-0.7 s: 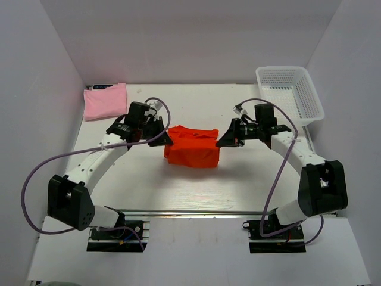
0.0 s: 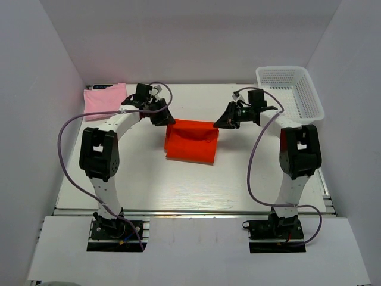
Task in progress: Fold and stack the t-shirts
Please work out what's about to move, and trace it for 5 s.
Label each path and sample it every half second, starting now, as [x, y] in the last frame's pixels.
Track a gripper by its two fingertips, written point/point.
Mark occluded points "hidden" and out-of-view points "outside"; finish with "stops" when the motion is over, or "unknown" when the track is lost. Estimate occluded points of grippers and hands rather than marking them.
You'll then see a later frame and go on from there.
red t-shirt: [192, 141] [192, 141] [192, 141] [191, 141] [190, 139] [168, 123] [131, 104] [116, 89] [110, 94] [105, 99] [102, 100]
robot's left gripper: [170, 123]/[175, 121] [163, 120]/[178, 117] [168, 134]/[183, 136] [167, 138]/[177, 139] [178, 136]/[178, 136] [155, 109]/[155, 109] [123, 92]/[123, 92] [107, 75]/[107, 75] [99, 85]/[99, 85] [80, 79]/[99, 81] [92, 88]/[110, 89]
robot's right gripper: [214, 125]/[214, 126] [214, 114]/[225, 120] [215, 141]/[227, 145] [220, 145]/[232, 147] [223, 150]/[237, 152] [223, 151]/[237, 153] [220, 147]/[232, 149] [218, 145]/[230, 148] [218, 143]/[230, 145] stops

